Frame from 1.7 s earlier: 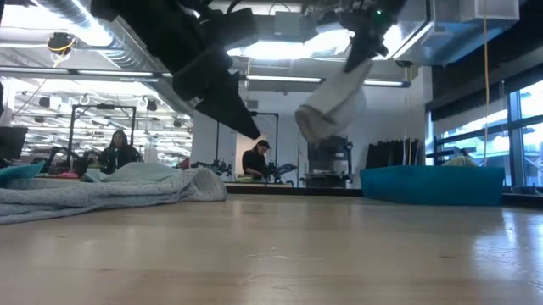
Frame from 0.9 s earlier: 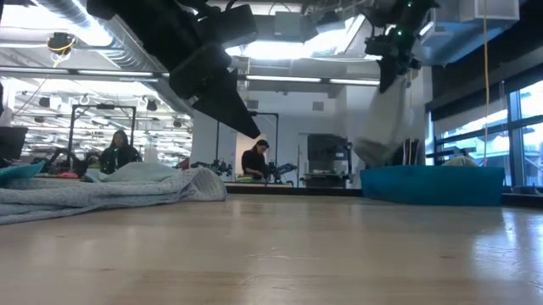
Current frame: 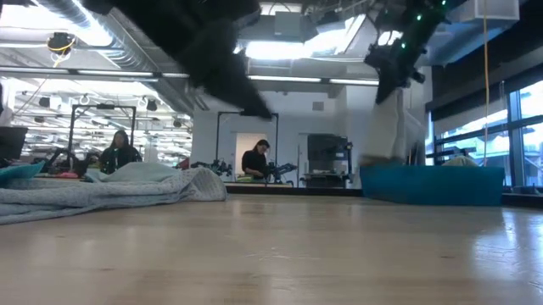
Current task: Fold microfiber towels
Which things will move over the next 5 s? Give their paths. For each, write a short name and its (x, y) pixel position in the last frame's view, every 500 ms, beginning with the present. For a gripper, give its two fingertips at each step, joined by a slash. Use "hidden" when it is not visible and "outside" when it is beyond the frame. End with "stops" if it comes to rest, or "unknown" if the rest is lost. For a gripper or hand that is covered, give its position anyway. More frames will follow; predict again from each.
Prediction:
folded white towel: (391, 132) (385, 118) (378, 105) (382, 105) (396, 119) (352, 106) (340, 92) (337, 77) (333, 59) (391, 76) (448, 93)
robot's left gripper: (266, 118)/(270, 119) (326, 42)/(336, 44) (370, 59)/(382, 67) (370, 71)/(383, 76) (373, 68)/(386, 73) (372, 66)/(388, 71) (353, 59)/(369, 66) (355, 24)/(372, 35) (347, 0)/(364, 13) outside outside/(370, 13)
robot's right gripper: (378, 104)/(380, 104) (377, 85)/(379, 86) (375, 65)/(378, 67) (375, 50)/(377, 52) (386, 79)/(387, 79) (356, 54)/(357, 55) (345, 33)/(346, 34) (340, 22)/(342, 24) (340, 0)/(341, 3) outside outside

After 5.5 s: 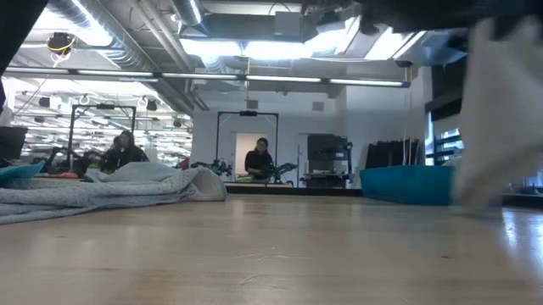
folded white towel: (505, 110) (525, 131) (486, 130) (455, 103) (472, 104) (437, 109) (431, 110) (434, 122) (424, 129) (414, 144) (410, 153)
robot's left gripper: (482, 10)/outside (463, 22)/(483, 8) (417, 23)/(404, 4) (434, 19)/outside (416, 21)/(406, 4) (437, 42)/(433, 26) (417, 78)/(416, 69) (416, 78)/(416, 77) (408, 98)/(409, 98) (395, 108)/(396, 108) (391, 118)/(393, 118)
robot's right gripper: (498, 35)/(495, 38) outside (521, 54)/(516, 56) (461, 27)/(459, 28) (476, 22)/(473, 24) (446, 37)/(445, 38) (439, 36)/(438, 37) (437, 67)/(436, 67) (435, 95)/(434, 95) (419, 118)/(419, 117) (424, 135)/(424, 135)

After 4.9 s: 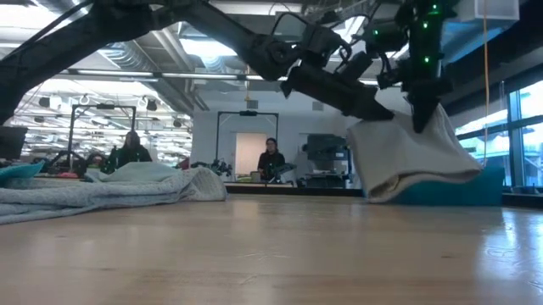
folded white towel: (409, 152) (416, 156) (420, 157) (420, 163) (420, 165) (420, 167) (424, 169) (433, 171) stops
robot's left gripper: (392, 115)/(393, 115) (372, 118)/(378, 122) (348, 104)/(351, 105) (317, 80)/(319, 79) (314, 83)/(316, 82) (307, 83)/(309, 81) (306, 78)/(307, 76) (305, 79)/(306, 77) (304, 94)/(305, 92) (305, 98)/(305, 95) (299, 102)/(299, 100)
robot's right gripper: (421, 132)/(421, 132) (421, 138)/(421, 137) (421, 150)/(421, 150) (428, 161)/(427, 159) (424, 144)/(420, 136) (406, 143)/(406, 144) (436, 188)/(433, 186) (423, 166)/(422, 166) (442, 153)/(446, 150) (432, 187)/(438, 183) (429, 181)/(433, 177)

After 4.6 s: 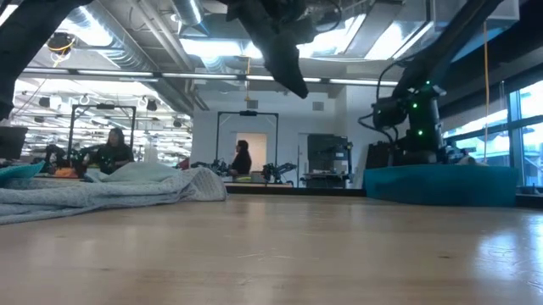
robot's left gripper: (305, 97)/(305, 95) (292, 101)/(292, 98) (248, 90)/(251, 87) (198, 118)/(202, 114) (147, 123)/(148, 126) (189, 146)/(192, 145) (205, 174)/(207, 175) (230, 146)/(232, 147) (225, 141)/(225, 144) (207, 180)/(206, 180) (208, 177)/(208, 177)
robot's right gripper: (434, 191)/(439, 187) (423, 171)/(428, 167) (365, 98)/(367, 104) (338, 102)/(334, 109) (312, 116)/(307, 122) (318, 103)/(309, 111) (307, 120)/(302, 120) (306, 131)/(303, 131) (306, 129)/(303, 130) (309, 135)/(306, 137) (311, 140)/(308, 140)

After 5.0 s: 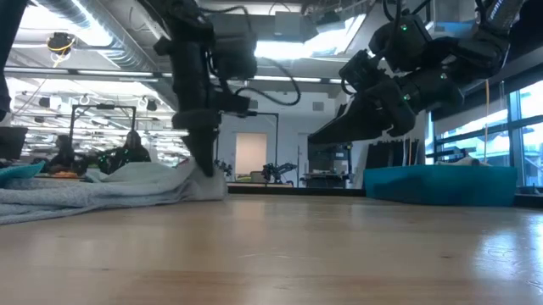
white waffle towel: (115, 192) (176, 168) (190, 162) (191, 161) (189, 162) (198, 151) (257, 141) (310, 138) (344, 136) (376, 143) (365, 161)
teal towel: (15, 174) hidden hidden hidden hidden hidden (17, 203) stops
robot's left gripper: (208, 177)/(208, 177) (263, 98)/(263, 98) (254, 80)/(254, 80) (255, 78)/(255, 78) (249, 82)/(249, 82) (229, 60)/(229, 61) (213, 14)/(214, 15) outside (314, 21)/(313, 10) (298, 34)/(294, 21) (246, 40)/(237, 24)
robot's right gripper: (311, 140)/(308, 140) (312, 134)/(307, 134) (312, 95)/(306, 95) (310, 119)/(302, 118) (306, 130)/(305, 130) (301, 48)/(301, 48) outside outside outside outside (356, 7)/(356, 7)

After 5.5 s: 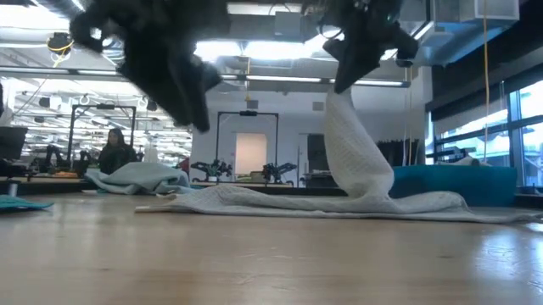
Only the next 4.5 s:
white waffle towel: (344, 184) (338, 198) (335, 203) (335, 203) (335, 203) (335, 203) (332, 203) (325, 202) (325, 175) (320, 156)
robot's left gripper: (205, 129)/(190, 124) (199, 180)/(190, 181) (195, 176)/(182, 177) (183, 167)/(154, 182) (198, 196)/(169, 216) (195, 203)/(167, 224) (198, 202)/(172, 222) (199, 201)/(174, 221) (201, 196)/(177, 215) (200, 196)/(179, 214)
robot's right gripper: (337, 91)/(337, 91) (329, 100)/(326, 99) (376, 100)/(360, 112) (507, 163)/(465, 163) outside/(492, 185) outside/(494, 206) (515, 218)/(481, 204) (467, 198)/(466, 197) (399, 85)/(399, 85) (371, 38)/(371, 38)

